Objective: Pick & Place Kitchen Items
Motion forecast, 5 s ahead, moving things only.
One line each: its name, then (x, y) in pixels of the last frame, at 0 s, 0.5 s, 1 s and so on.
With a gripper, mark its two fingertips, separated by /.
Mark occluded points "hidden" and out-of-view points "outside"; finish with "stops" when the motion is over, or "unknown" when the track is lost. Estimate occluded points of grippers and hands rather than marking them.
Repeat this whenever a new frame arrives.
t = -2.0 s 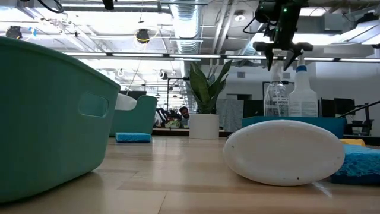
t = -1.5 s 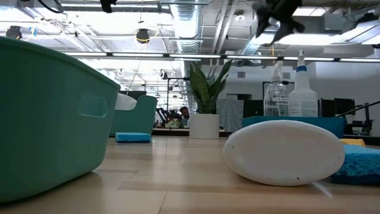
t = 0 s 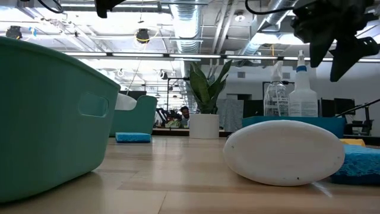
green cloth: hidden hidden hidden hidden hidden hidden hidden (343, 83) (307, 66) (247, 37) (210, 18)
robot's left gripper: outside outside outside outside outside outside outside outside (154, 1)/outside (167, 14)/outside (193, 14)/outside
robot's right gripper: (314, 69)/(333, 82) (378, 69)/outside outside outside outside outside outside outside (256, 61)/(256, 61) (222, 35)/(222, 35) (211, 8)/(211, 8)

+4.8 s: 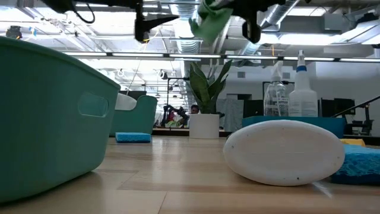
green cloth: (211, 20) (208, 15) (206, 9) (203, 4) (204, 4) (205, 4) (205, 4) (192, 9) (171, 19) (141, 37) (126, 56)
robot's left gripper: (181, 15)/outside (203, 15)/outside (206, 10)/outside (206, 7)/outside outside outside outside (204, 5)/(204, 4) (170, 7)/(170, 7) (141, 31)/(141, 30) (129, 52)/(129, 52)
robot's right gripper: (213, 13)/(213, 13) outside outside outside outside outside outside/(207, 3) outside/(219, 13) (250, 16)/(256, 34) (280, 36)/(286, 52) (289, 43)/(296, 60)

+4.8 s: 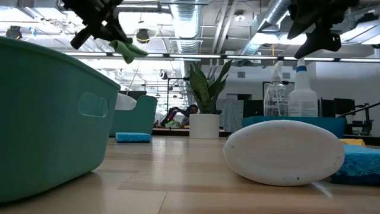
green cloth: (128, 51) (119, 66) (109, 77) hidden hidden hidden hidden hidden hidden hidden hidden
robot's left gripper: (131, 46)/(131, 46) (125, 63)/(125, 63) (104, 84)/(104, 84) (96, 101)/(96, 101) (92, 101)/(92, 101) (89, 100)/(93, 100) (99, 88)/(109, 85) (91, 83)/(91, 82) (66, 92)/(66, 92) (65, 96)/(65, 96) (63, 96)/(63, 96)
robot's right gripper: (288, 42)/(295, 59) (287, 42)/(294, 59) (281, 40)/(290, 57) (279, 41)/(289, 58) (275, 42)/(285, 58) (272, 40)/(283, 57) stops

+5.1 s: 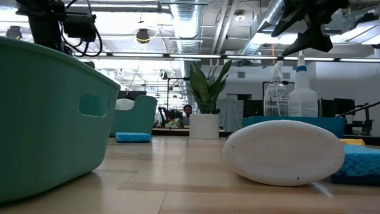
robot's left gripper: (63, 96)/(63, 96) (66, 94)/(66, 94) (68, 94)/(68, 94) (94, 68)/(94, 68) (110, 5)/(110, 5) outside outside outside outside outside outside
robot's right gripper: (272, 38)/(282, 55) (272, 38)/(282, 55) (272, 38)/(282, 55) (270, 35)/(279, 53) (270, 35)/(279, 52) (271, 34)/(280, 52) (280, 48)/(292, 65) (262, 59)/(282, 75) (268, 81)/(303, 96) (254, 81)/(303, 102) (266, 77)/(314, 105)

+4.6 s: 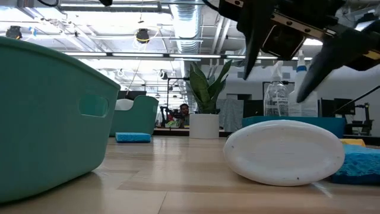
yellow cloth: (340, 145) (340, 145) (340, 145) (340, 145) (340, 145) (340, 145) (340, 145) (337, 145) (334, 145) stops
robot's right gripper: (248, 80)/(298, 102) (282, 78)/(331, 107) (357, 107)/outside (359, 114)/outside (314, 119)/(360, 123) (296, 121)/(333, 121) (309, 138)/(344, 136) (319, 152)/(356, 151) (306, 148)/(340, 147) (283, 136)/(314, 137) (285, 141)/(313, 144)

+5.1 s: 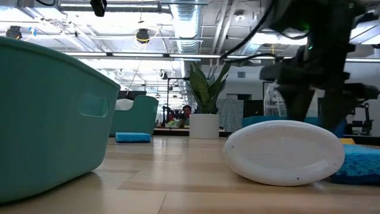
yellow cloth: (331, 144) (335, 145) (332, 144) (328, 139) (265, 97) (214, 57) (184, 29) (154, 15) hidden hidden hidden
robot's right gripper: (291, 137)/(318, 141) (305, 148)/(331, 151) (304, 159)/(329, 160) (309, 160)/(315, 160) (259, 115)/(260, 115) (213, 51)/(213, 51) (189, 26)/(189, 26) (152, 8)/(152, 8) outside outside outside

